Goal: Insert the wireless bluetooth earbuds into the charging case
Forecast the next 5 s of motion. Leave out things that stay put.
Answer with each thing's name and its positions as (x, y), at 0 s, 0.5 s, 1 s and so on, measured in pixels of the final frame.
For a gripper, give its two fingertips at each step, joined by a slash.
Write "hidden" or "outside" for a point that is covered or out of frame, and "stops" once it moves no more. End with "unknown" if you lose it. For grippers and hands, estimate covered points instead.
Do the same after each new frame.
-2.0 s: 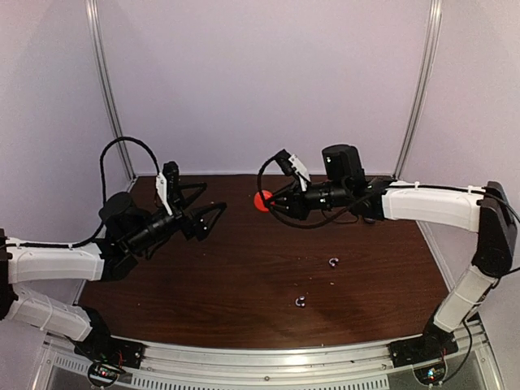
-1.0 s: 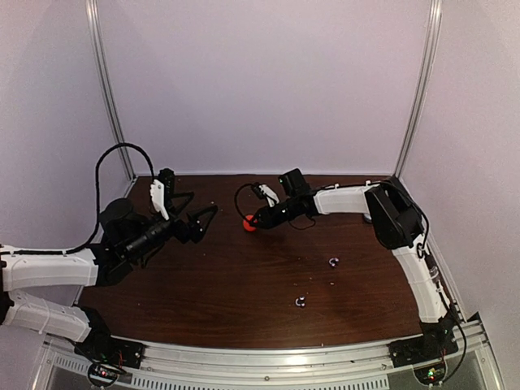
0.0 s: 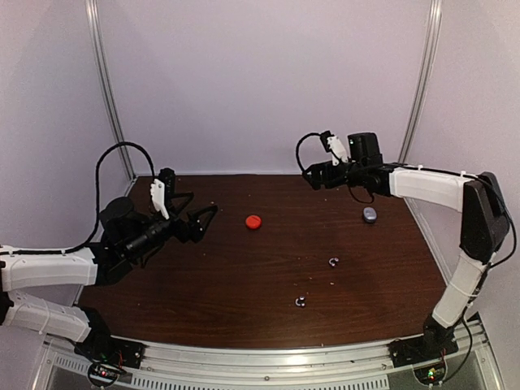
purple charging case: (370, 214) (370, 214) (370, 214) (370, 214) (353, 209) (331, 201) (307, 209) hidden hidden hidden hidden
left gripper: (217, 207)/(193, 194) (220, 206)/(196, 194) (223, 205)/(198, 194) (226, 204)/(201, 194) (223, 202)/(200, 194) (222, 202)/(202, 194) (236, 223)/(225, 213) (252, 237)/(246, 227) (264, 243)/(260, 232) (271, 246)/(268, 233) (275, 246)/(271, 233)
right gripper: (306, 180)/(304, 173) (326, 193)/(324, 186) (346, 207)/(344, 198) (364, 219)/(362, 210) (347, 214)/(349, 205) (325, 206)/(332, 199) (302, 220)/(314, 207) (283, 239)/(298, 221) (273, 250)/(287, 230) (270, 249)/(284, 231) (269, 249)/(283, 231)

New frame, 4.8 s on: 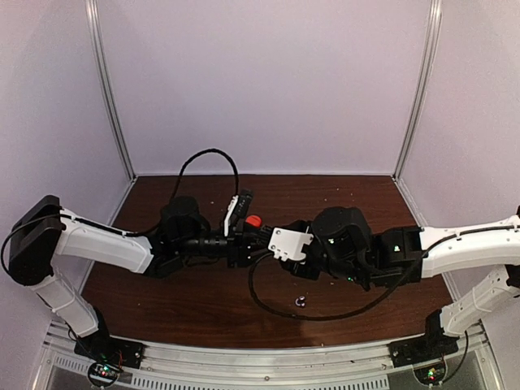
left gripper: (275, 246)/(271, 233) (275, 245)/(271, 233) (275, 248)/(272, 238) (272, 254)/(268, 242) (269, 259)/(265, 246) (269, 260)/(265, 244) (271, 260)/(265, 240) (274, 259)/(265, 239) stops
right gripper: (269, 249)/(283, 231) (269, 248)/(283, 230) (280, 253)/(296, 222) (283, 259)/(292, 232) (278, 258)/(282, 239) (275, 253)/(280, 238) (274, 250)/(278, 235) (273, 249)/(276, 233) (272, 249)/(276, 233) (272, 246)/(277, 231) (271, 247)/(275, 227)

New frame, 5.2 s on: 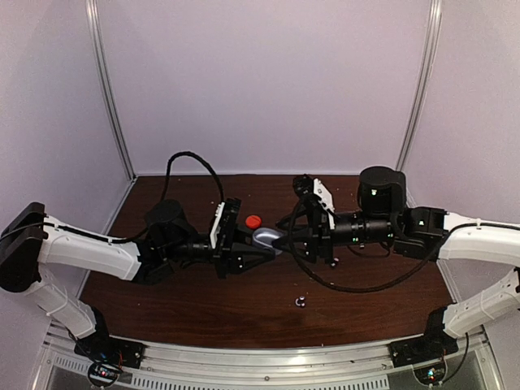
purple charging case: (268, 241) (269, 238) (257, 238) (247, 241) stops
left gripper: (275, 255)/(265, 238) (274, 256)/(265, 239) (262, 256)/(254, 240) (253, 259)/(244, 244) stops
right gripper: (272, 244)/(276, 224) (281, 224)/(288, 204) (291, 229)/(305, 202) (290, 271)/(305, 250) (294, 288)/(304, 271) (300, 294)/(305, 280) (305, 299)/(305, 288) (300, 295)/(301, 285) stops

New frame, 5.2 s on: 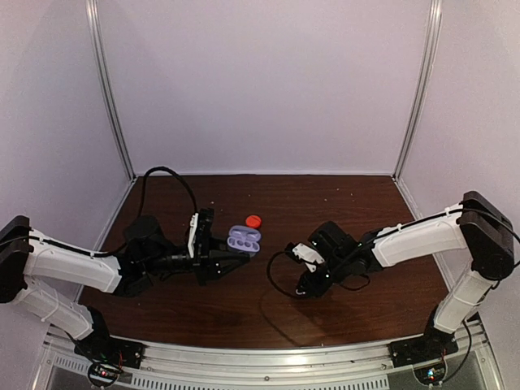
purple charging case: (244, 241) (244, 240) (244, 240) (244, 240) (244, 240) (242, 238) (231, 229) (229, 223) (228, 221) stops
shiny purple earbud: (301, 291) (301, 288) (297, 292) (297, 292) (297, 290) (297, 276) (295, 220) (261, 212) (247, 214) (238, 219) (234, 222)
left gripper: (249, 258)/(240, 243) (249, 258)/(240, 243) (250, 258)/(240, 243) (250, 258)/(240, 243) (250, 257)/(240, 243) (249, 255)/(239, 241) (240, 244)/(228, 233) (239, 238)/(226, 227) stops
right gripper: (300, 294)/(300, 286) (304, 293)/(302, 285) (306, 293)/(305, 285) (297, 286)/(295, 279) (297, 293)/(298, 286) (298, 279)/(299, 273) (294, 225)/(297, 219) (260, 216)/(263, 211) (246, 219)/(250, 214) (237, 223)/(240, 218) (234, 226)/(237, 220)

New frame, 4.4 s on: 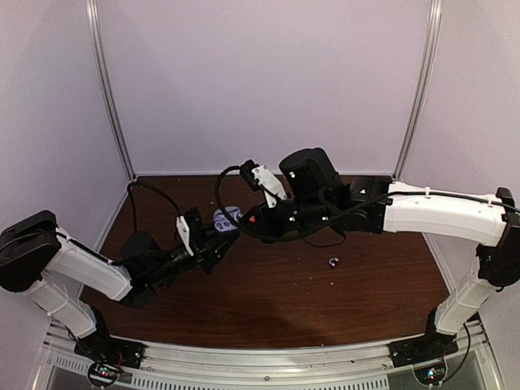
purple charging case: (227, 219) (226, 221) (225, 222) (228, 227) (234, 235) (236, 236) (238, 236) (238, 236) (240, 239) stops
shiny purple earbud: (239, 218) (235, 221) (233, 224) (236, 229) (243, 238) (245, 239) (246, 240) (247, 240) (247, 242) stops
left gripper: (239, 233)/(225, 224) (238, 234)/(223, 225) (236, 236)/(222, 227) (239, 242)/(225, 231) (244, 252)/(231, 237) (246, 253)/(233, 238) (247, 254)/(235, 239) (248, 254)/(235, 239) (248, 256)/(236, 241) stops
right gripper: (238, 223)/(241, 217) (235, 226)/(238, 219) (235, 228)/(238, 221) (246, 226)/(250, 220) (253, 230)/(256, 224) (250, 233)/(253, 228) (249, 240)/(252, 234) (253, 247)/(254, 241) (256, 251)/(258, 245) stops

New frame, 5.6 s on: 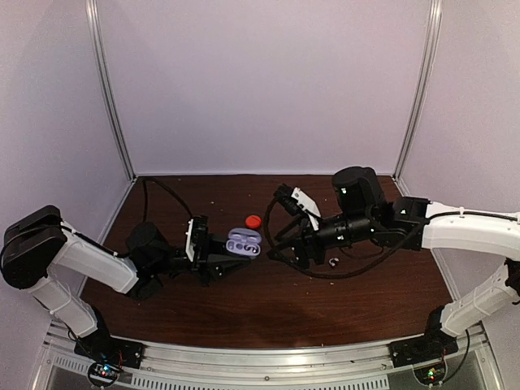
shiny purple earbud: (334, 262) (334, 262) (334, 262) (334, 262) (333, 261) hidden (314, 274) (314, 274) (311, 276) (300, 282) (300, 282)
right gripper: (267, 255)/(275, 237) (283, 242)/(290, 225) (324, 240)/(325, 233) (332, 258)/(329, 251) (326, 265)/(324, 257) (293, 276)/(293, 270) (295, 257)/(295, 252) (309, 267)/(310, 261) (316, 278)/(316, 272) (305, 287)/(303, 281) (305, 281)/(302, 276)

